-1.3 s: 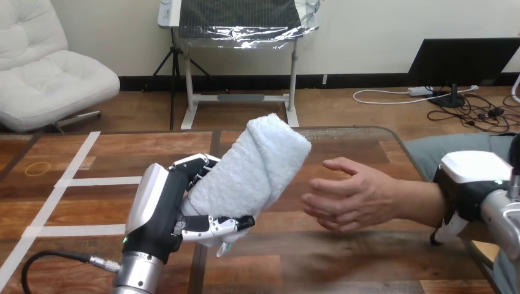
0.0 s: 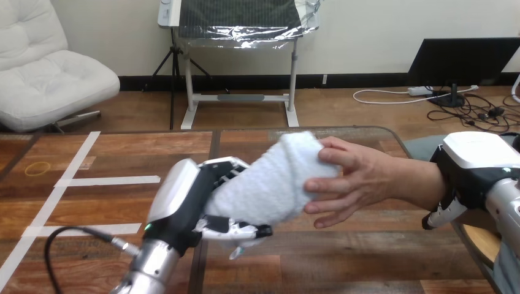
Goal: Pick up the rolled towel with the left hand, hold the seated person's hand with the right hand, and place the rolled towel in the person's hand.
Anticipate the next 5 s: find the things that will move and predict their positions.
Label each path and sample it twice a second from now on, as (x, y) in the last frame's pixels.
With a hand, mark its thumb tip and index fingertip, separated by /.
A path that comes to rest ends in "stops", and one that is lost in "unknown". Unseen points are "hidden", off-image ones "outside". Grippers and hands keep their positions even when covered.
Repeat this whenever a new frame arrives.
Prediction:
light blue rolled towel: (272, 184) (288, 173) (304, 162) (316, 154) (324, 151) (327, 152) (330, 153) (335, 153) (339, 153) (343, 152) (344, 147)
left robot hand: (271, 231)/(253, 171) (283, 220)/(269, 158) (296, 210)/(285, 145) (309, 202)/(297, 137) (316, 200)/(304, 135) (319, 201)/(307, 136) (321, 204)/(310, 137) (327, 210)/(316, 133) (332, 217)/(322, 129) (333, 224)/(324, 127) (317, 230)/(309, 135)
right robot hand: (426, 225)/(437, 159) (428, 222)/(440, 155) (430, 219)/(443, 151) (435, 215)/(448, 148) (439, 212)/(453, 144) (442, 213)/(455, 144) (444, 216)/(456, 143) (443, 218)/(450, 141) (441, 221)/(444, 138) (440, 223)/(438, 137) (440, 224)/(437, 138)
human hand: (320, 141)/(319, 154) (336, 138)/(335, 143) (352, 135)/(350, 131) (364, 126)/(366, 119) (371, 122)/(374, 114) (374, 123)/(377, 115) (376, 124)/(381, 117) (380, 124)/(387, 116) (384, 124)/(393, 115) (387, 123)/(396, 113) (384, 119)/(388, 107)

